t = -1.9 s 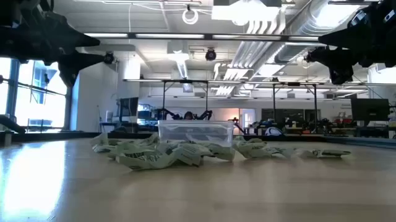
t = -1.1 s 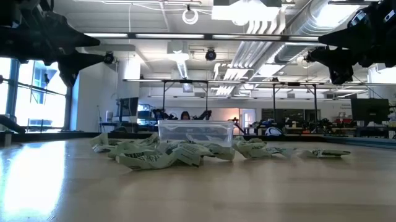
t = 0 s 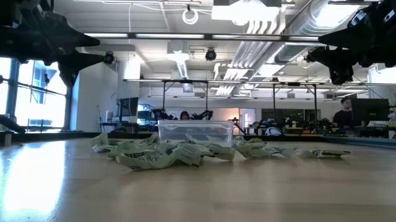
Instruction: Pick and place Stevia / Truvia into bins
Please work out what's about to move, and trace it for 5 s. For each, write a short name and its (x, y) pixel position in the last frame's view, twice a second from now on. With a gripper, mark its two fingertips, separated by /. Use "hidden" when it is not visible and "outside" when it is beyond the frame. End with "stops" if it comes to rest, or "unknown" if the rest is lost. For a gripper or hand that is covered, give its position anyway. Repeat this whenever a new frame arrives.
green sweetener packet: (238, 140) (238, 140) (238, 140) (238, 140) (238, 140) (238, 140) (238, 140) (238, 140) (237, 140) (236, 140) (211, 113)
robot's left gripper: (105, 58)/(99, 41) (105, 58)/(99, 41) (103, 38)/(99, 15) (106, 57)/(105, 37) (103, 62)/(104, 44) (105, 71)/(108, 52) (106, 79)/(110, 62) (106, 85)/(111, 68) stops
robot's right gripper: (319, 41)/(310, 55) (319, 41)/(310, 55) (316, 43)/(308, 55) (307, 40)/(305, 55) (306, 37)/(306, 54) (269, 99)/(279, 103) (238, 124)/(242, 124) (235, 136)/(237, 135) (234, 141)/(237, 141) (233, 140)/(235, 141) (216, 116)/(216, 116)

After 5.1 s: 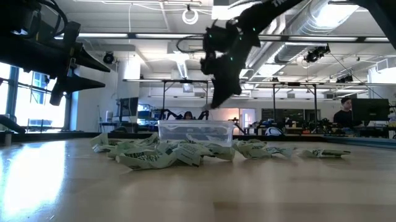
green sweetener packet: (206, 107) (200, 102) (212, 140) stops
green sweetener packet: (120, 142) (120, 142) (120, 142) (120, 142) (121, 141) (167, 101) (195, 92) (204, 113) (212, 134) (216, 142) (216, 142)
robot's left gripper: (106, 85)/(111, 69) (107, 89)/(111, 73) (110, 101)/(115, 92) (121, 134)/(124, 135) (121, 144)/(125, 146) (172, 100)/(172, 99) (198, 122)/(203, 116) (164, 83)/(175, 74) (136, 99)/(145, 89) (125, 96)/(133, 84) (109, 107)/(116, 96)
robot's right gripper: (212, 108)/(212, 108) (208, 105)/(208, 105) (210, 100)/(213, 100) (247, 108)/(243, 106) (271, 107)/(271, 106) (276, 107)/(277, 107) (262, 100)/(263, 101) (241, 108)/(245, 110) (232, 134)/(231, 131) (186, 125)/(195, 126) (193, 136)/(201, 136)

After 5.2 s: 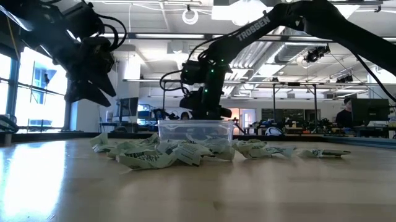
green sweetener packet: hidden hidden hidden hidden hidden hidden hidden hidden (196, 94) (191, 95) (188, 127)
robot's left gripper: (110, 105)/(116, 94) (110, 105)/(116, 93) (110, 105)/(116, 93) (118, 100)/(124, 87) (170, 108)/(170, 106) (189, 126)/(185, 130) (197, 131)/(191, 135) (191, 141)/(188, 143) (189, 114)/(189, 114) (192, 95)/(192, 94) (185, 125)/(185, 124)
robot's right gripper: (197, 136)/(205, 137) (187, 126)/(198, 128) (188, 133)/(200, 135) (199, 126)/(207, 130) (233, 84)/(235, 87) (248, 62)/(249, 64) (251, 53)/(254, 56) (250, 53)/(254, 55) (254, 48)/(255, 53) (290, 77)/(292, 83) (269, 88)/(272, 95)

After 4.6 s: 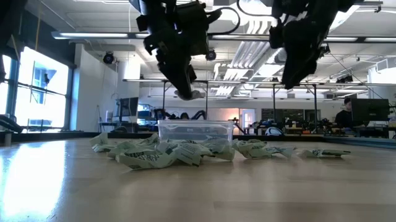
green sweetener packet: (189, 95) (187, 138) stops
green sweetener packet: (254, 142) (254, 142) (254, 142) (254, 143) (257, 142) (229, 140) (199, 138) stops
green sweetener packet: (148, 139) (148, 139) (148, 139) (148, 139) (148, 139) (148, 139) (148, 139) (149, 139) (149, 140) (146, 110) (178, 85)
robot's left gripper: (190, 100)/(189, 99) (183, 119)/(186, 116) (152, 87)/(156, 81) (116, 100)/(120, 96) (116, 103)/(119, 100) (123, 124)/(127, 119) (132, 139)/(138, 130) (140, 144)/(146, 140) (144, 155)/(146, 155) (129, 124)/(130, 123) (180, 87)/(181, 86)
robot's right gripper: (281, 84)/(284, 91) (269, 88)/(272, 95) (258, 118)/(261, 120) (250, 145)/(253, 145) (256, 148)/(256, 148) (218, 100)/(218, 100) (203, 101)/(206, 108) (222, 108)/(224, 112) (224, 92)/(226, 92) (237, 74)/(240, 75) (250, 76)/(249, 77)

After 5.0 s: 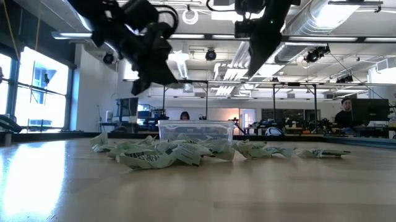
green sweetener packet: (178, 85) (209, 112) (215, 139) stops
green sweetener packet: (242, 144) (242, 144) (242, 144) (242, 144) (242, 144) (240, 144) (227, 142) (213, 140) (202, 138) stops
robot's left gripper: (180, 87)/(181, 86) (202, 112)/(206, 107) (167, 88)/(173, 81) (146, 26)/(151, 18) (150, 8)/outside (147, 15)/(149, 5) (134, 57)/(138, 49) (128, 89)/(130, 81) (140, 122)/(139, 121) (143, 132)/(139, 133) (140, 146)/(138, 147)
robot's right gripper: (250, 76)/(249, 77) (258, 80)/(257, 83) (243, 111)/(246, 113) (234, 136)/(242, 137) (238, 144)/(248, 145) (243, 150)/(243, 150) (212, 102)/(212, 103) (212, 110)/(216, 115) (243, 96)/(245, 98) (249, 99)/(249, 100) (248, 99)/(249, 101)

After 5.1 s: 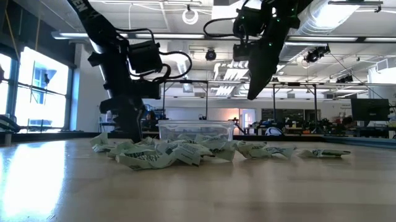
clear plastic bin: (196, 134) (196, 134) (196, 134) (188, 134) stops
green sweetener packet: (212, 140) (212, 140) (212, 140) (205, 140) stops
green sweetener packet: (216, 142) (216, 142) (216, 142) (208, 142) stops
green sweetener packet: (187, 138) (187, 138) (187, 138) (179, 138) stops
green sweetener packet: (199, 139) (199, 139) (199, 139) (191, 139) stops
green sweetener packet: (215, 139) (215, 139) (215, 139) (208, 139) stops
green sweetener packet: (202, 138) (202, 138) (202, 138) (193, 138) stops
green sweetener packet: (144, 142) (184, 94) (189, 130) (173, 137) (169, 138) stops
green sweetener packet: (255, 146) (255, 146) (255, 146) (255, 146) (255, 146) (255, 146) (259, 138) (247, 132) (209, 134) (200, 134) (200, 134)
robot's left gripper: (142, 144)/(141, 145) (184, 96)/(184, 96) (190, 125)/(191, 124) (168, 118)/(169, 115) (156, 80)/(157, 77) (141, 79)/(143, 77) (137, 85)/(138, 83) (126, 97)/(127, 94) (109, 115)/(111, 109) (120, 110)/(123, 103) (124, 109)/(128, 101)
robot's right gripper: (249, 98)/(249, 100) (259, 78)/(261, 80) (269, 98)/(268, 102) (255, 114)/(257, 116) (258, 139)/(261, 138) (248, 151)/(254, 151) (260, 157)/(261, 156) (219, 97)/(219, 97) (194, 107)/(196, 111) (220, 112)/(221, 114) (218, 122)/(216, 122)

